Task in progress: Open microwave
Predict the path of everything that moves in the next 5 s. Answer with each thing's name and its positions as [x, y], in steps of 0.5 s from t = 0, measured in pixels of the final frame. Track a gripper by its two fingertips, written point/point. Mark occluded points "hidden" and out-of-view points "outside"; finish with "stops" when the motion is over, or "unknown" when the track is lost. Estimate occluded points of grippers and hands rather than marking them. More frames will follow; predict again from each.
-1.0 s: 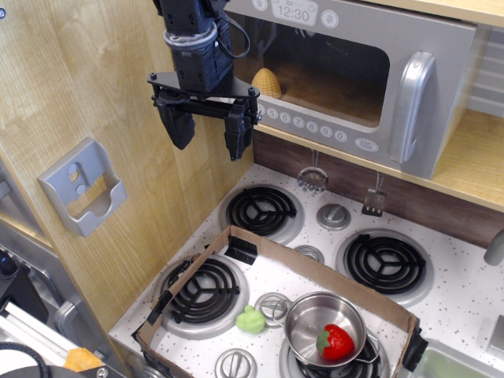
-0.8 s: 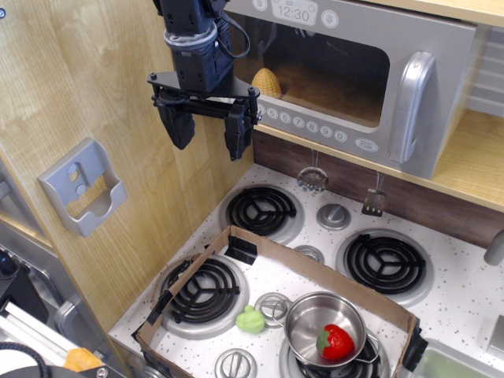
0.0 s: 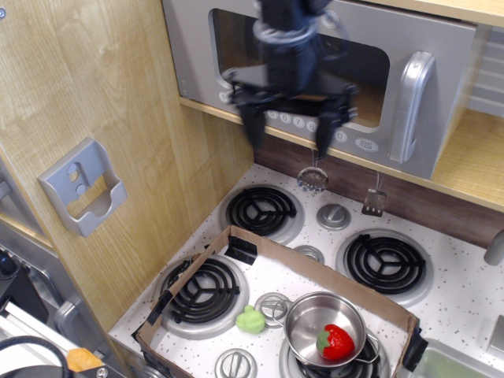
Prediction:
grey microwave door: [307, 72] [307, 72] [307, 72] [307, 72] [305, 74] [292, 86] [280, 98] [277, 101] [276, 102] [276, 102] [233, 122]
black robot gripper: [255, 146]/[321, 158] [318, 129]/[387, 145] [360, 111]/[427, 133] [371, 98]/[431, 119] [376, 124]/[410, 134] [326, 158]/[379, 168] [276, 191]/[347, 202] [397, 223]/[445, 238] [502, 216]/[502, 235] [392, 164]/[447, 183] [291, 170]/[360, 192]

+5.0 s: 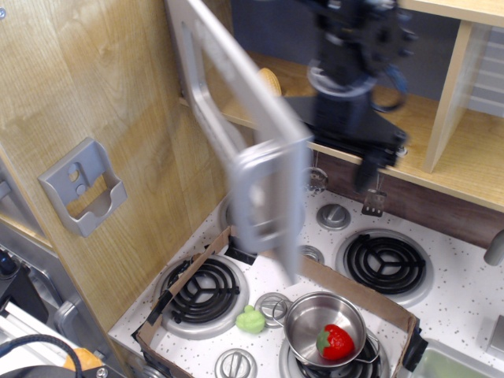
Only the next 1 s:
grey microwave door: [233, 122] [168, 140] [118, 150]
black robot gripper: [291, 170]/[360, 192] [225, 189]/[289, 208] [173, 206]/[231, 224]

